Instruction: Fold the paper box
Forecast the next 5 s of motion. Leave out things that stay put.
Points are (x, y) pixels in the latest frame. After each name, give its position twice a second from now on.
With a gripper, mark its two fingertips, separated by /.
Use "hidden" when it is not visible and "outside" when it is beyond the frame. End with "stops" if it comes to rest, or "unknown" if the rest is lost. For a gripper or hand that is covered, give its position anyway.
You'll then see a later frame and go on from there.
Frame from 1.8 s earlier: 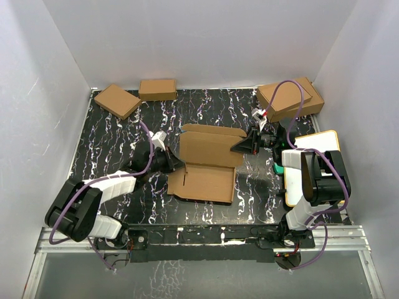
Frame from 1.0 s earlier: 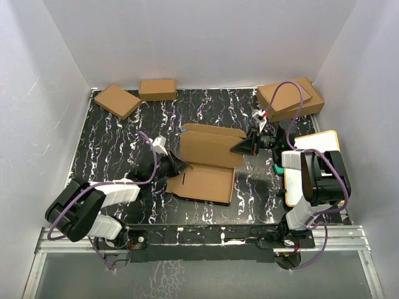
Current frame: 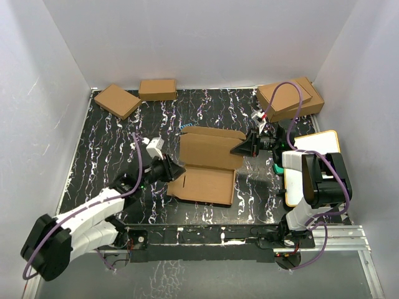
robot's left gripper: (182, 169)/(185, 169) (175, 189)/(178, 188) (172, 201)/(173, 201) (175, 198)/(176, 198) (182, 192)/(183, 192) (183, 191)/(185, 190) (161, 177)/(175, 175) (169, 183)/(175, 181) (175, 181)/(176, 181) (178, 177)/(178, 177) (179, 172)/(180, 172)
robot's right gripper: (230, 150)/(230, 149) (230, 152)/(230, 151) (230, 152)/(231, 151) (230, 152)/(231, 151) (230, 152)/(231, 151) (230, 152)/(231, 151) (231, 152)/(231, 152) (231, 153)/(231, 152) (231, 152)/(231, 151) (231, 146)/(231, 145) (226, 140)/(226, 139)

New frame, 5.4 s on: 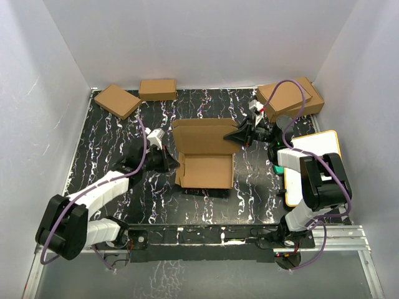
open brown cardboard box: (206, 153) (205, 158) (204, 160) (204, 161) (204, 162) stops
robot's left gripper: (179, 164)/(180, 164) (181, 166)/(184, 166) (178, 166)/(185, 164) (163, 171)/(164, 170) (168, 180)/(169, 179) (175, 179)/(177, 178) (178, 181)/(181, 179) (180, 182)/(184, 179) (181, 184)/(187, 180) (180, 184)/(187, 180) (181, 187)/(189, 182)
robot's right gripper: (223, 136)/(223, 136) (223, 142)/(223, 141) (223, 143)/(223, 143) stops

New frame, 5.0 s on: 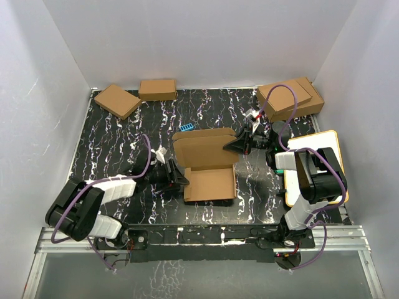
robot's left gripper: (181, 187)/(189, 182) (178, 186)/(189, 182) (177, 185)/(189, 182) (178, 184)/(187, 182) (177, 185)/(188, 183) (180, 184)/(185, 183) (180, 182)/(185, 181) (180, 178)/(185, 177) (180, 179)/(184, 178) (179, 178)/(180, 178) (177, 177)/(179, 177)

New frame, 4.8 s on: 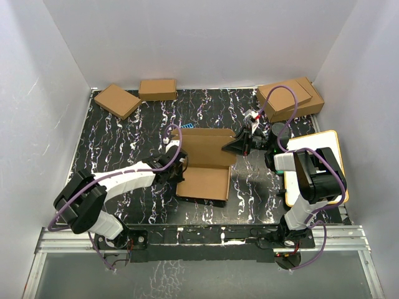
open brown cardboard box: (204, 164) (203, 164) (203, 164) (203, 164) (203, 164) (203, 164) (209, 161) (220, 153) stops
robot's left gripper: (178, 177)/(179, 177) (175, 178)/(179, 178) (172, 179)/(180, 179) (171, 182)/(179, 182) (177, 183)/(179, 183) (176, 182)/(180, 182) (172, 169)/(190, 169) (163, 155)/(180, 151) (162, 152)/(179, 152) (171, 124)/(186, 130) (178, 123)/(188, 128)
robot's right gripper: (222, 147)/(222, 146) (222, 147)/(222, 147) (222, 147)/(222, 146) (222, 147)/(222, 146) (222, 147)/(222, 147) (222, 147)/(222, 147) (224, 147)/(225, 146) (238, 130)/(239, 127) (244, 128)/(251, 119) (245, 143)/(249, 134) (245, 145)/(248, 136)

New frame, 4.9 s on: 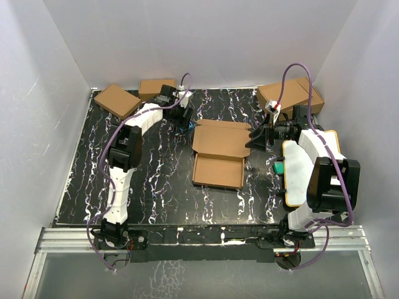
small blue toy block: (187, 127) (185, 125) (178, 124) (192, 138) (207, 147) (217, 156) hidden (213, 175) stops
robot's left gripper: (177, 122)/(188, 128) (181, 126)/(185, 128) (175, 129)/(180, 130) (198, 150)/(201, 151) (213, 154)/(215, 155) (213, 157)/(217, 159) (209, 174)/(214, 178) (197, 157)/(216, 167) (180, 136)/(195, 135) (187, 132)/(194, 128) (193, 129)/(197, 127)
robot's right gripper: (245, 144)/(248, 135) (245, 146)/(248, 138) (244, 146)/(245, 138) (233, 150)/(233, 145) (226, 146)/(226, 142) (240, 135)/(243, 131) (240, 137)/(245, 133) (241, 138)/(245, 135) (241, 140)/(247, 136) stops

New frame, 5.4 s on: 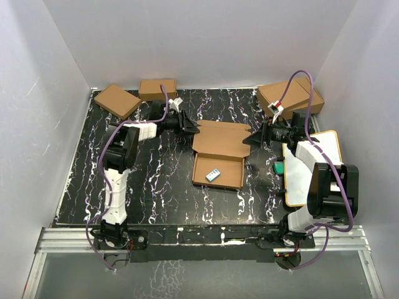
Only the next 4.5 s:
open brown cardboard box: (221, 154) (218, 157) (208, 164) (206, 165) (206, 166) (206, 164) (207, 154) (209, 145) (208, 142) (207, 140)
small blue toy block: (213, 175) (211, 178) (206, 189) (205, 190) (204, 191) (205, 189) (208, 179) (210, 169) (208, 164) (205, 161)
robot's left gripper: (197, 133)/(199, 131) (195, 135)/(196, 135) (182, 142)/(183, 142) (179, 145)/(179, 146) (180, 145)/(180, 145) (180, 145)/(180, 145) (182, 132)/(183, 132) (184, 127)/(185, 127) (186, 117)/(187, 117) (184, 123)/(185, 123)
robot's right gripper: (243, 140)/(249, 136) (243, 140)/(249, 136) (241, 145)/(248, 137) (236, 149)/(240, 145) (231, 147)/(233, 144) (230, 147)/(230, 147) (230, 136)/(231, 136) (230, 127)/(231, 127) stops

